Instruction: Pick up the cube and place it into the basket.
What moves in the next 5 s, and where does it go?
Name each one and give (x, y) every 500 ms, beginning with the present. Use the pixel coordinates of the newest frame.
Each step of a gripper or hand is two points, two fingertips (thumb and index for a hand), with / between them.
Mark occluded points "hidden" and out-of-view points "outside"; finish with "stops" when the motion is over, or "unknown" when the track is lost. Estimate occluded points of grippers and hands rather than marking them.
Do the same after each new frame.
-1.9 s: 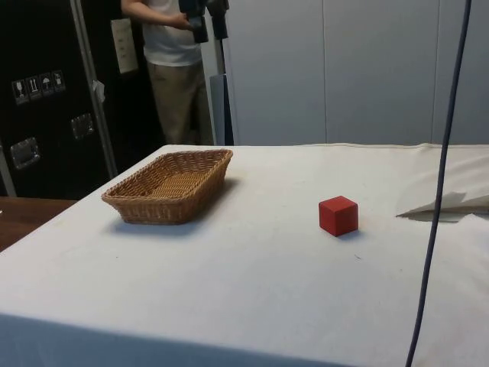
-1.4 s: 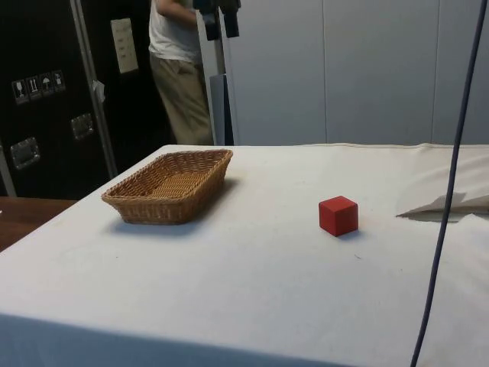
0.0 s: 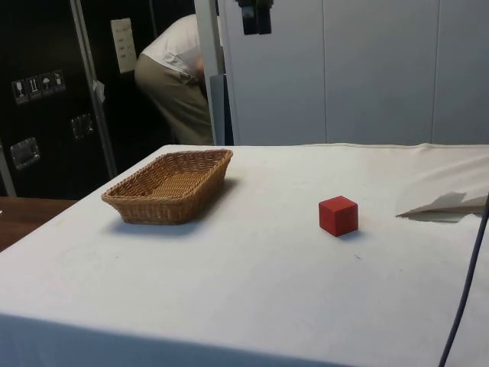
gripper: (250, 34)/(264, 33) (266, 37)/(277, 36) (276, 43)/(278, 42) (283, 49)/(279, 48) (290, 54)/(281, 54) (299, 58)/(285, 58) (314, 65)/(296, 64) (327, 73)/(305, 71) (337, 82)/(313, 79) (341, 97)/(315, 92) (334, 118)/(308, 110)

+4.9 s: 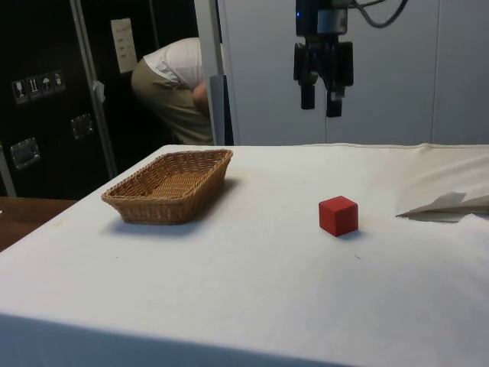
gripper: (334, 115)/(308, 108) (336, 128)/(307, 119) (338, 141)/(306, 131) (349, 155)/(316, 144) (355, 176)/(322, 164) (356, 191)/(325, 177) (356, 205)/(324, 189) (355, 218)/(324, 201) (355, 229)/(324, 211) (351, 232)/(326, 217) (346, 229)/(326, 215)
bystander's hand: outside outside outside outside outside outside outside outside (157, 59)/(158, 67) (146, 80)/(143, 88) (143, 77)/(140, 87)

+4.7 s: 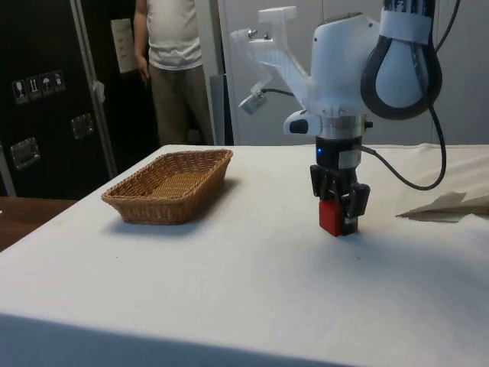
red cube: (338, 216) (335, 210) (332, 184) (312, 165) (295, 143) (288, 114) (277, 80) (267, 54) (264, 49) stops
gripper: (348, 232)/(328, 219) (345, 226)/(325, 213) (341, 201)/(322, 189) (321, 181)/(303, 172) (304, 160)/(288, 152) (297, 129)/(281, 124) (284, 95)/(270, 92) (274, 69)/(261, 68) (270, 64)/(258, 63) (268, 63)/(259, 63) (266, 61)/(259, 61)

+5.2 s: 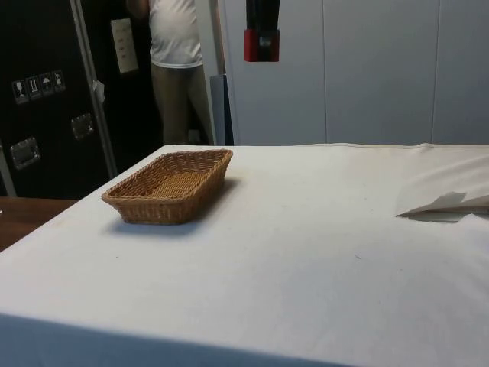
red cube: (261, 45) (259, 49) (251, 64) (252, 77) (251, 83) (245, 85) (235, 90) (219, 102) (203, 117) (195, 112) (175, 115)
gripper: (264, 60)/(259, 60) (260, 64)/(259, 64) (251, 79)/(252, 78) (252, 93)/(254, 90) (249, 98)/(254, 95) (243, 100)/(251, 97) (230, 105)/(242, 102) (213, 118)/(227, 113) (199, 133)/(212, 126) (189, 128)/(204, 121) (169, 131)/(186, 124)

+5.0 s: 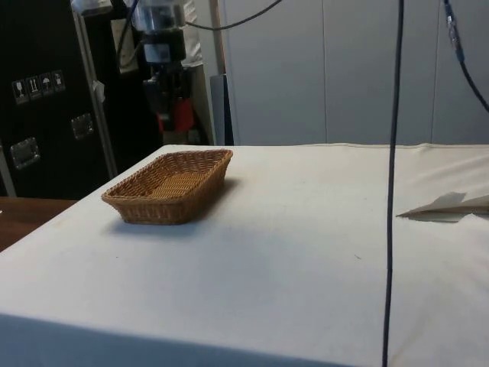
red cube: (175, 115) (164, 130) (162, 152) (166, 170) (167, 179) (167, 182) stops
gripper: (169, 131)/(186, 124) (155, 146)/(174, 137) (154, 167)/(172, 157) (159, 186)/(176, 174) (159, 194)/(176, 182) (159, 198)/(177, 185) (156, 200)/(179, 183) (150, 188)/(177, 169) (147, 168)/(174, 151) (144, 152)/(172, 136) (144, 137)/(173, 121)

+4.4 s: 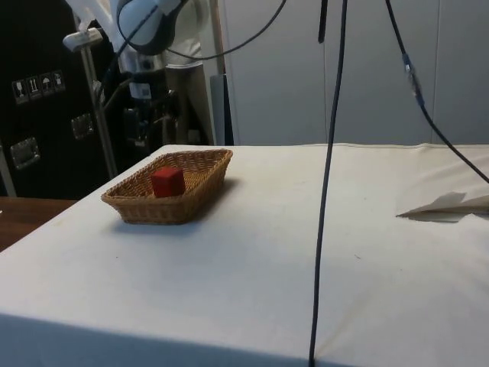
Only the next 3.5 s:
gripper: (144, 154)/(172, 138) (144, 140)/(173, 124) (144, 125)/(173, 110) (149, 108)/(177, 95) (154, 91)/(181, 80) (162, 84)/(188, 75) (171, 78)/(195, 70) (178, 73)/(200, 67)

